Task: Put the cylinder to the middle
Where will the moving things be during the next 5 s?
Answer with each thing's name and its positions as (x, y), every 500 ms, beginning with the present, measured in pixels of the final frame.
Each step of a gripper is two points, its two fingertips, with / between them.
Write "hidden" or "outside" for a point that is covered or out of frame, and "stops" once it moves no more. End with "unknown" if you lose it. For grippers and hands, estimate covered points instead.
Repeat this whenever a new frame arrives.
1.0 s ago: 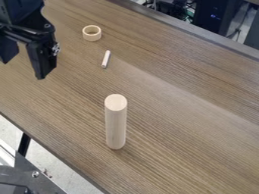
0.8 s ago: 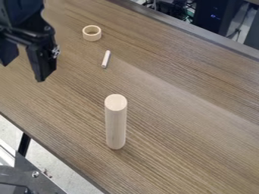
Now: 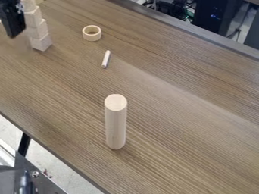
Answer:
short wooden cylinder: (27, 2) (27, 2) (27, 2) (27, 2) (26, 2) (26, 2) (25, 1) (25, 0) (26, 0) (40, 19) (58, 41)
black robot gripper: (0, 25)/(12, 36) (0, 7)/(8, 17) (0, 0)/(7, 10) (0, 0)/(14, 5) (3, 0)/(18, 4) (7, 0)/(21, 2) (11, 0)/(24, 1) (12, 0)/(25, 1) outside (26, 13)/(40, 20) (45, 36)/(58, 43)

